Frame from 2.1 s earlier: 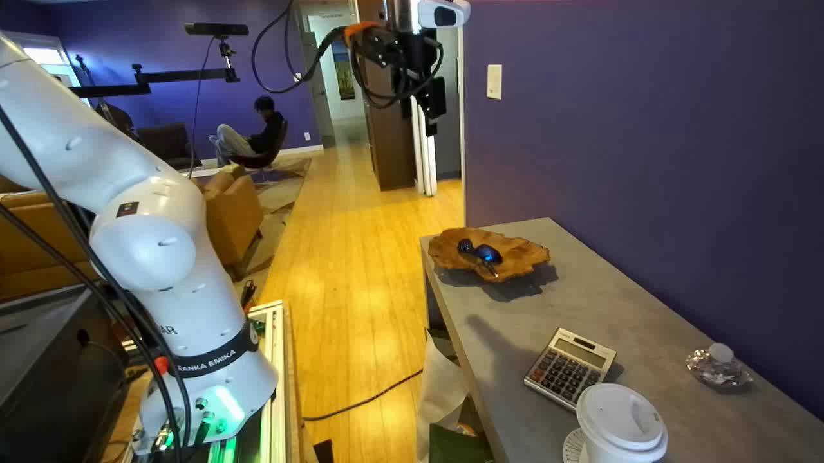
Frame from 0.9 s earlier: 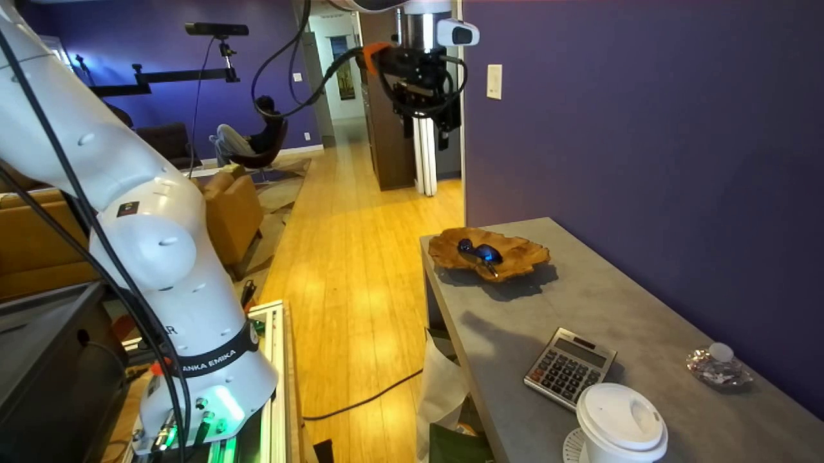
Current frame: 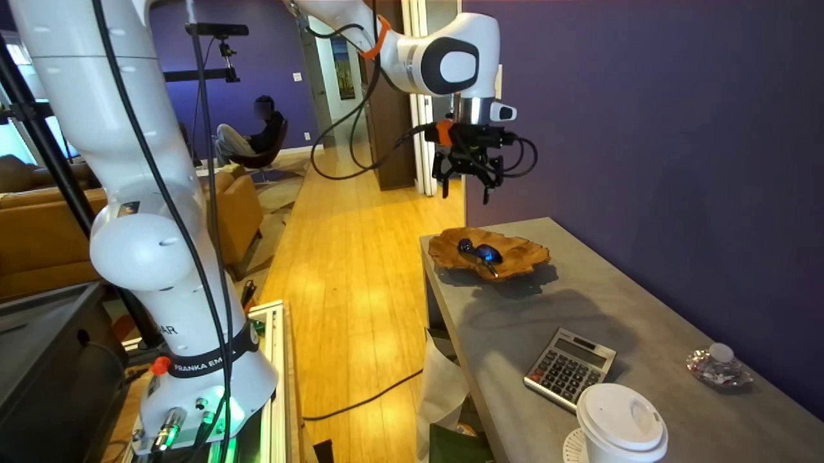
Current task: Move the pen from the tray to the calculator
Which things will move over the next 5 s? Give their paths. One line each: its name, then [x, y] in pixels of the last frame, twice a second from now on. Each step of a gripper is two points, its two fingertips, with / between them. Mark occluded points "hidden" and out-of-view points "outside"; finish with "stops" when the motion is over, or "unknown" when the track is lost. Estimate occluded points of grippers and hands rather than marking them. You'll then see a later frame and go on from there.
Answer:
gripper: [486, 204]/[448, 198] [498, 228]/[462, 222] [500, 232]/[464, 227] [503, 252]/[473, 248] [505, 261]/[479, 257] [504, 267]/[479, 263] [495, 270]/[489, 269] [495, 265]/[490, 265] [470, 259]/[465, 257] [479, 260]/[474, 258] [513, 269]/[508, 266]

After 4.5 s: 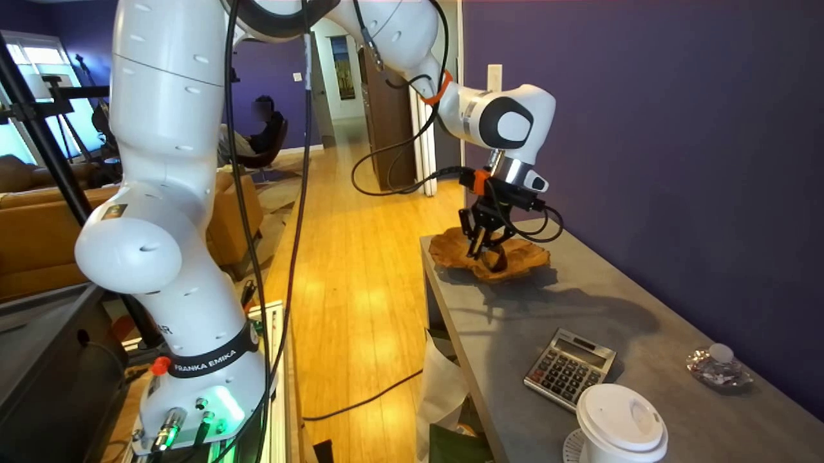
black pen: [472, 255] [493, 262] [514, 269] [564, 274] [600, 309] [592, 321] [583, 333] [576, 344] [573, 348] [575, 349] [581, 359]
gripper: [477, 260]/[472, 258] [512, 268]/[507, 265] [517, 274]/[512, 271] [567, 278]/[562, 275] [603, 315]/[597, 310] [578, 331]/[576, 325] [573, 337]/[572, 332] [574, 355]/[575, 350] [567, 362]/[569, 358] [573, 357]/[575, 353] [578, 360]/[583, 347]

